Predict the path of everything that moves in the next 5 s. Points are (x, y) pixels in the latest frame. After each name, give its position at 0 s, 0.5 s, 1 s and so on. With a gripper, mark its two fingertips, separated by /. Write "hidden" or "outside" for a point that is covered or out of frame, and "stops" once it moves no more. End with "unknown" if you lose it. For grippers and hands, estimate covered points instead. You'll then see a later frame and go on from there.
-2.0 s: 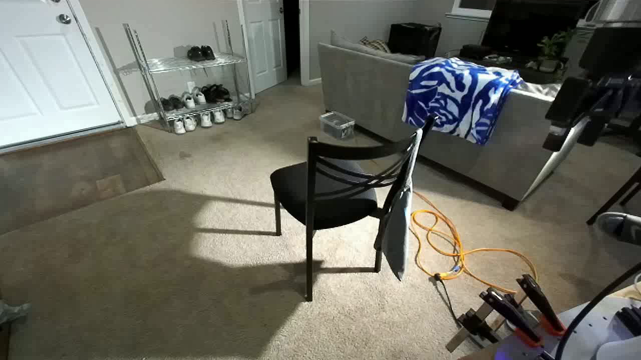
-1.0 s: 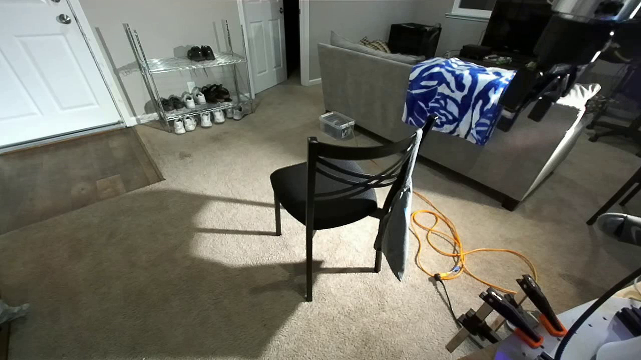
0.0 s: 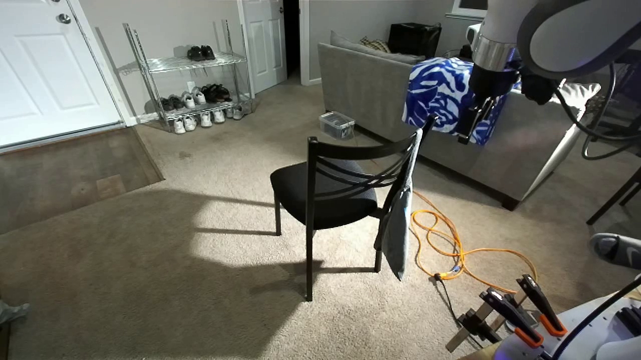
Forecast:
gripper: (482, 119)/(463, 141) (482, 118)/(462, 140) (482, 118)/(462, 140) (482, 118)/(462, 140) (481, 118)/(462, 140) (481, 107)/(462, 131) (480, 98)/(460, 123) (464, 112)/(445, 136) (458, 119)/(439, 142) (458, 119)/(439, 142) (459, 100)/(440, 126)

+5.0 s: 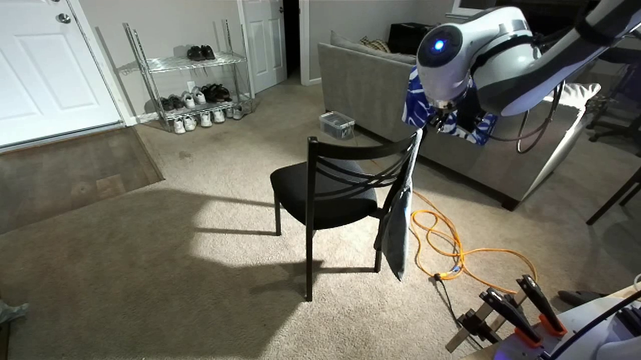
gripper: (459, 100)/(440, 126) (454, 112)/(438, 140) (436, 125)/(424, 152) (418, 129)/(409, 155) (424, 127)/(417, 151) (435, 123)/(426, 147) (421, 125)/(412, 149) (411, 127)/(402, 151) (411, 129)/(402, 153) (417, 133)/(409, 157) (414, 132)/(406, 156)

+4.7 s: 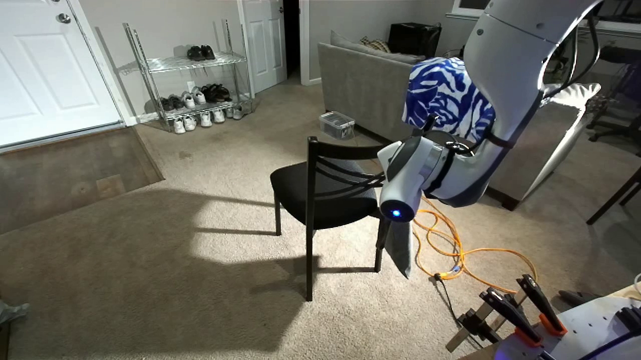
gripper: (415, 132)/(407, 157) (416, 129)/(407, 153) (427, 122)/(418, 146) (433, 123)/(423, 146) (429, 123)/(419, 147) (424, 122)/(414, 146) (422, 122)/(412, 146) (422, 125)/(412, 148) (426, 124)/(415, 147) stops

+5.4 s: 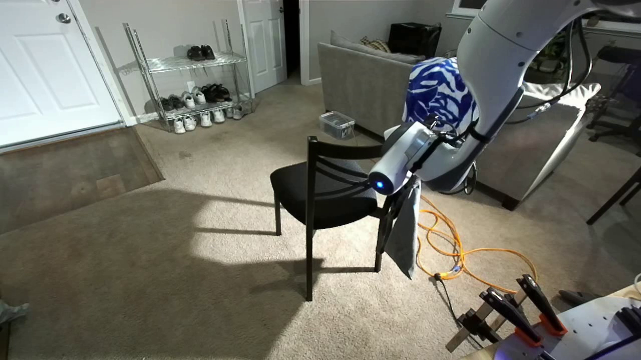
gripper: (433, 121)/(421, 143) (442, 112)/(430, 135) (441, 106)/(428, 129) (435, 115)/(423, 138) (428, 120)/(416, 143) (429, 121)/(417, 144) (435, 119)/(423, 141) (422, 124)/(412, 147) (417, 125)/(411, 149) stops

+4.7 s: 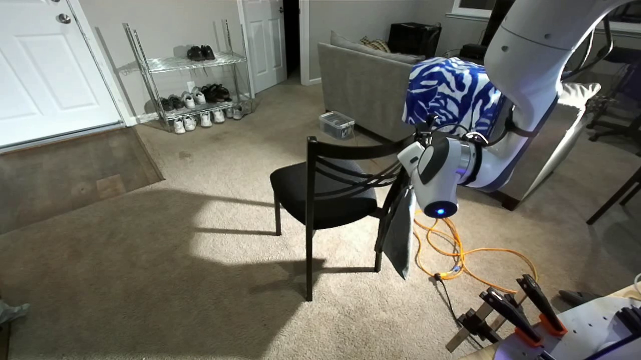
gray fabric tote bag: (399, 219) (401, 219) (405, 219) (411, 216) (423, 210) (426, 206) (426, 201) (428, 191) (426, 191) (427, 199) (450, 207)
gripper: (416, 125)/(411, 148) (419, 122)/(413, 145) (427, 112)/(421, 135) (437, 108)/(431, 131) (451, 94)/(445, 115) (457, 89)/(450, 110) (470, 77)/(463, 97) (481, 69)/(473, 90) stops

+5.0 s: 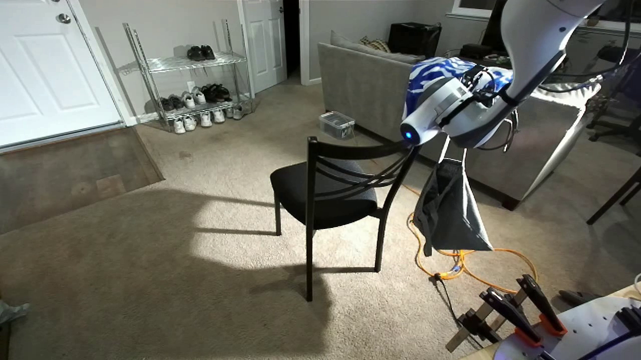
gray fabric tote bag: (450, 207) (443, 219) (437, 230) (426, 232) (405, 233) (386, 235) (371, 237) (368, 244) (373, 254) (343, 243) (338, 244)
gripper: (485, 70)/(473, 95) (477, 82)/(466, 107) (469, 97)/(460, 123) (458, 90)/(452, 118) (441, 92)/(436, 119) (426, 92)/(421, 121) (405, 95)/(401, 124) (388, 98)/(384, 128) (376, 97)/(372, 127) (362, 89)/(358, 120) (350, 81)/(345, 113)

